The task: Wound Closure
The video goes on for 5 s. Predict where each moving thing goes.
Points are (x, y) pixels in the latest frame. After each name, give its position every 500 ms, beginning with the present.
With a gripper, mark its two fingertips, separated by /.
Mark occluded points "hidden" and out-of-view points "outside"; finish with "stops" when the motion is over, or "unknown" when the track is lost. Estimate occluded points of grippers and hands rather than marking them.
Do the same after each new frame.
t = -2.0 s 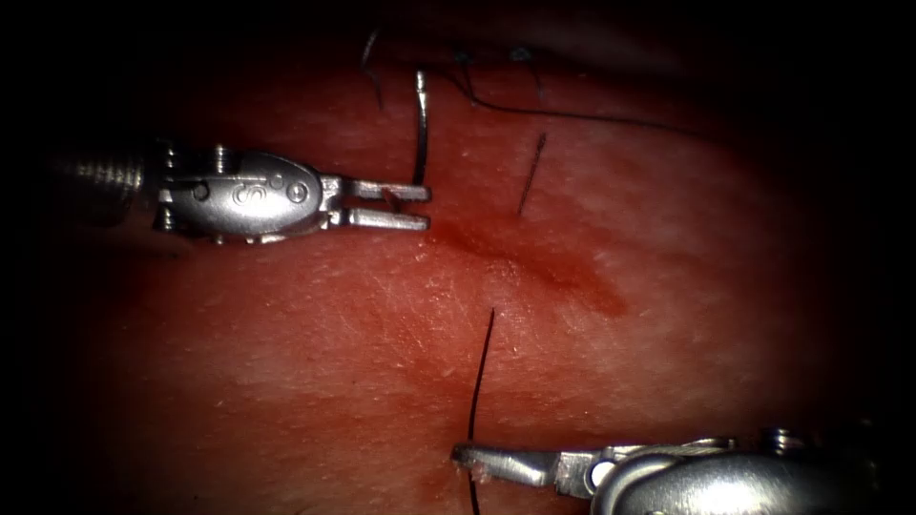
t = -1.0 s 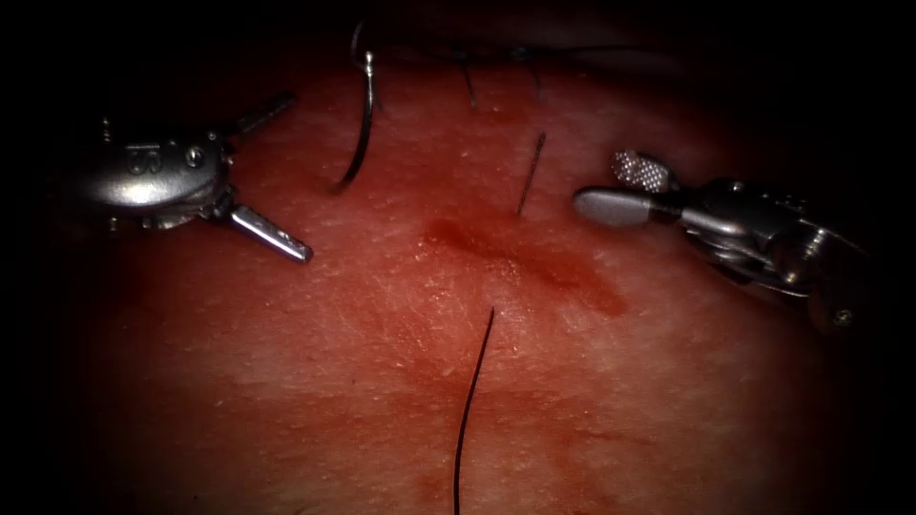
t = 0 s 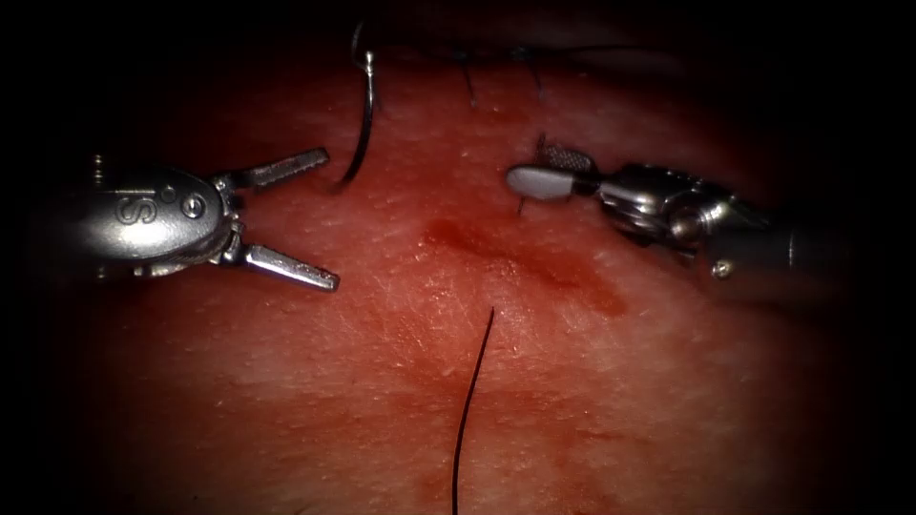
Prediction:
black suture thread: (471, 386) (481, 383) (490, 380) (491, 379) (493, 379) (488, 381) (475, 385) (480, 386) (470, 386) (476, 369) (525, 342)
left gripper: (326, 154)/(336, 283) (343, 181)/(350, 287) (360, 207)/(364, 290) (401, 272)/(394, 364) (473, 351)/(451, 443) (527, 404)/(501, 478) (544, 415)/(530, 451) (533, 373)/(525, 397) (521, 369)/(512, 390) (504, 316)/(473, 433) (615, 338)/(534, 497)
right gripper: (540, 147)/(507, 179) (536, 124)/(514, 146) (533, 101)/(522, 114) (544, 81)/(524, 103) (656, 87)/(638, 106) (723, 109)/(712, 139) (683, 146)/(681, 216) (561, 223)/(585, 319) (417, 268)/(473, 361) (413, 280)/(430, 311) (482, 229)/(483, 242)

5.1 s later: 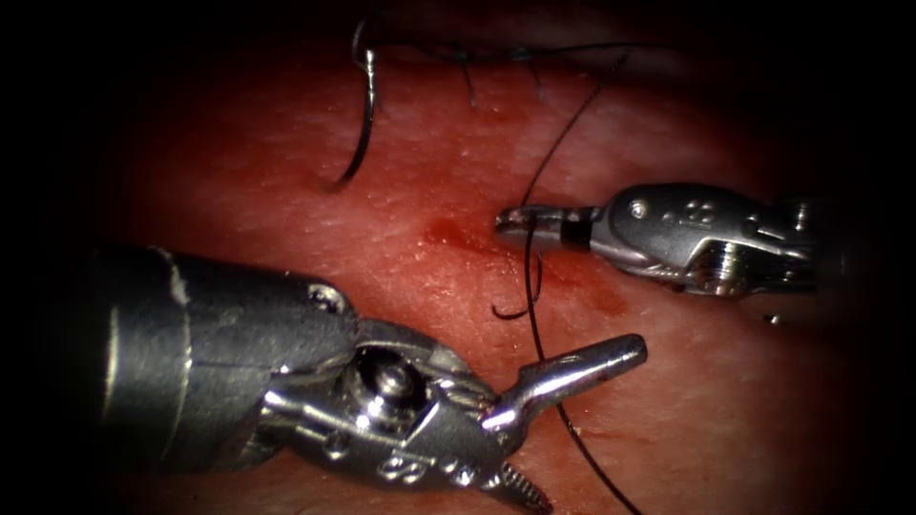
black suture thread: (537, 336) (536, 342) (502, 353) (427, 374) (352, 395) (336, 386) (448, 338) (508, 329) (472, 355) (416, 336) (432, 332)
left gripper: (644, 346)/(551, 511) (695, 396)/(604, 513) (630, 404)/(553, 490) (522, 391)/(474, 448) (413, 377)/(394, 406) (388, 362)/(381, 379) (500, 325)/(492, 342) (551, 316)/(545, 333) (532, 365)/(524, 379) (425, 265)/(423, 274) (452, 253)/(451, 265)
right gripper: (498, 216)/(498, 229) (508, 217)/(508, 229) (528, 201)/(530, 228) (548, 181)/(553, 234) (568, 161)/(575, 239) (603, 167)/(603, 180) (523, 177)/(523, 189) (439, 177)/(438, 190) (435, 206)/(432, 219) (440, 224)/(428, 267) (429, 257)/(425, 299)

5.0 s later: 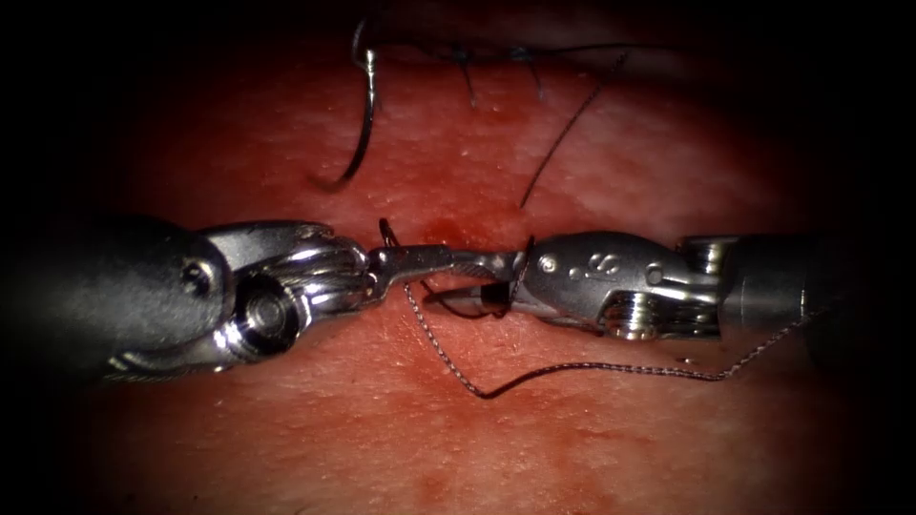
black suture thread: (432, 332) (451, 310) (469, 290) (485, 278) (479, 272) (482, 275) (494, 286) (494, 295) (497, 295) (499, 296) (507, 287)
left gripper: (452, 253)/(451, 265) (471, 215)/(467, 230) (494, 182)/(487, 199) (519, 169)/(512, 189) (485, 174)/(477, 191) (454, 215)/(448, 229) (458, 229)/(452, 245) (474, 243)/(468, 257) (478, 253)/(473, 270) (481, 263)/(478, 282) (491, 263)/(489, 282)
right gripper: (429, 257)/(425, 299) (420, 278)/(423, 328) (407, 295)/(418, 360) (386, 296)/(406, 391) (388, 278)/(415, 375) (410, 237)/(432, 331) (415, 233)/(437, 319) (425, 210)/(447, 290) (449, 185)/(455, 251) (472, 160)/(463, 212) (500, 146)/(481, 183)

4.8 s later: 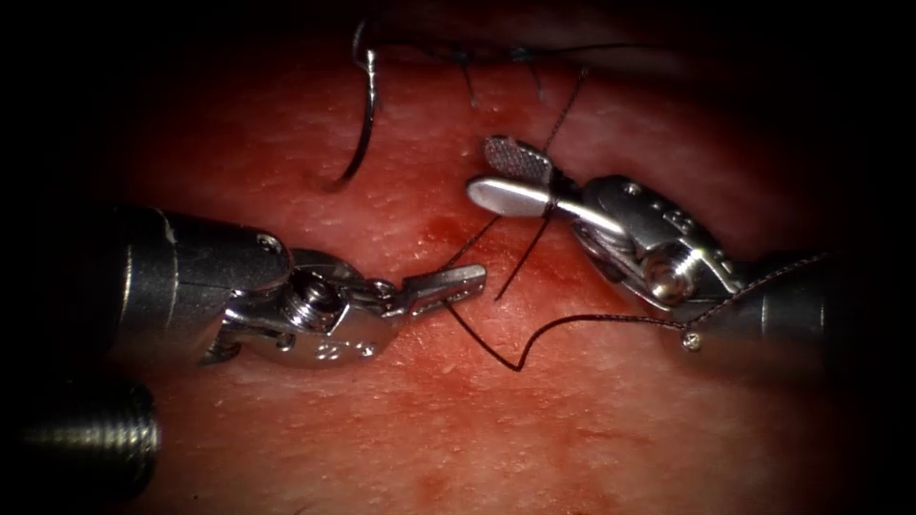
black suture thread: (501, 296) (516, 273) (545, 251) (550, 242) (544, 240) (536, 242) (509, 192) (496, 162) (496, 164) (497, 169) (499, 175)
left gripper: (484, 269)/(481, 289) (503, 253)/(502, 271) (535, 209)/(534, 226) (546, 194)/(545, 212) (544, 193)/(543, 211) (525, 191)/(526, 210) (489, 115)/(489, 132) outside outside outside outside
right gripper: (487, 145)/(468, 189) (520, 148)/(500, 173) (558, 138)/(526, 165) (559, 134)/(520, 159) (546, 121)/(501, 146) (549, 115)/(522, 128) (542, 149)/(528, 157) (505, 216)/(491, 226) (487, 259)/(474, 269) (495, 290)/(481, 299) (502, 311)/(488, 320)

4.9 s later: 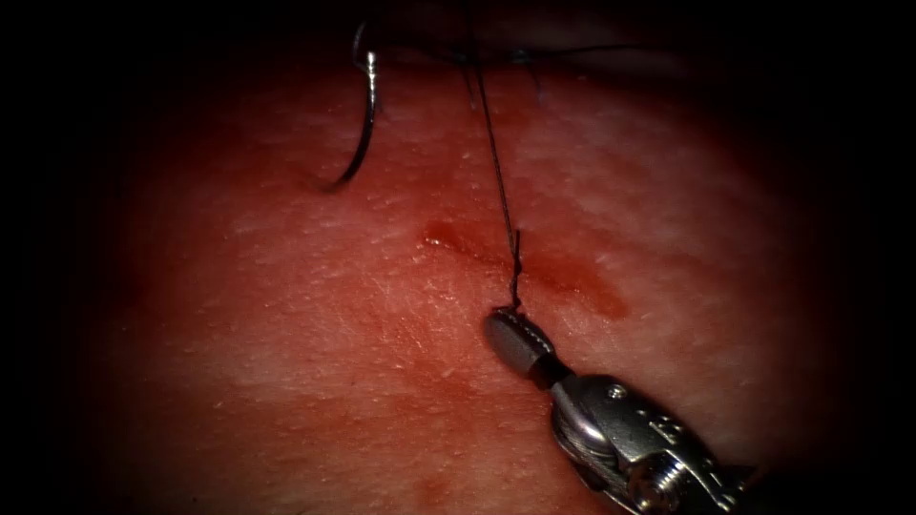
black suture thread: (499, 175) (497, 179) (487, 181) (476, 182) (454, 180) (432, 169) (455, 199) (472, 238) (472, 235) (456, 213) (445, 206)
left gripper: outside outside outside outside outside (470, 82)/(470, 102) (457, 205)/(457, 228) (469, 290)/(467, 314) (454, 293)/(453, 316) (413, 268)/(412, 288) (377, 220)/(376, 240)
right gripper: (499, 308)/(487, 318) (510, 323)/(495, 332) (513, 339)/(474, 365) (516, 356)/(453, 397) (548, 362)/(484, 423) (578, 325)/(529, 400) (506, 266)/(493, 292) (429, 199)/(423, 213) (382, 177)/(379, 192) (346, 164)/(347, 181) (353, 177)/(356, 196)

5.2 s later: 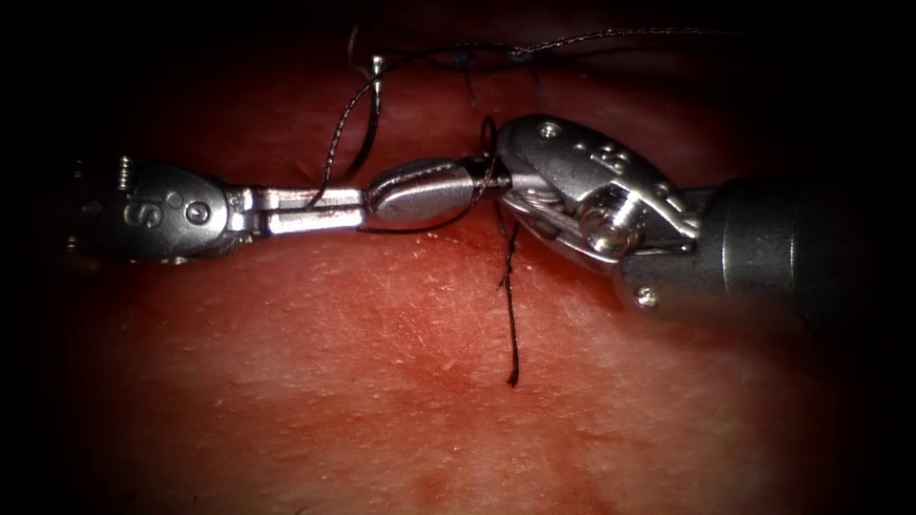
black suture thread: (444, 207) (439, 217) (433, 227) (441, 240) (441, 252) (449, 274) (462, 314) (463, 371) (477, 389) stops
left gripper: (366, 197)/(366, 217) (394, 186)/(394, 206) (421, 175)/(421, 194) (424, 179)/(424, 199) (424, 193)/(424, 212) (418, 263)/(417, 281) (414, 397)/(412, 418) outside outside outside outside
right gripper: (366, 190)/(371, 209) (390, 250)/(427, 290) (413, 310)/(484, 370) (474, 356)/(550, 416) (463, 361)/(535, 417) (488, 356)/(501, 362) (501, 307)/(514, 317) (508, 247)/(521, 257) (503, 228)/(516, 239) (492, 212)/(506, 225) (491, 209)/(504, 222)

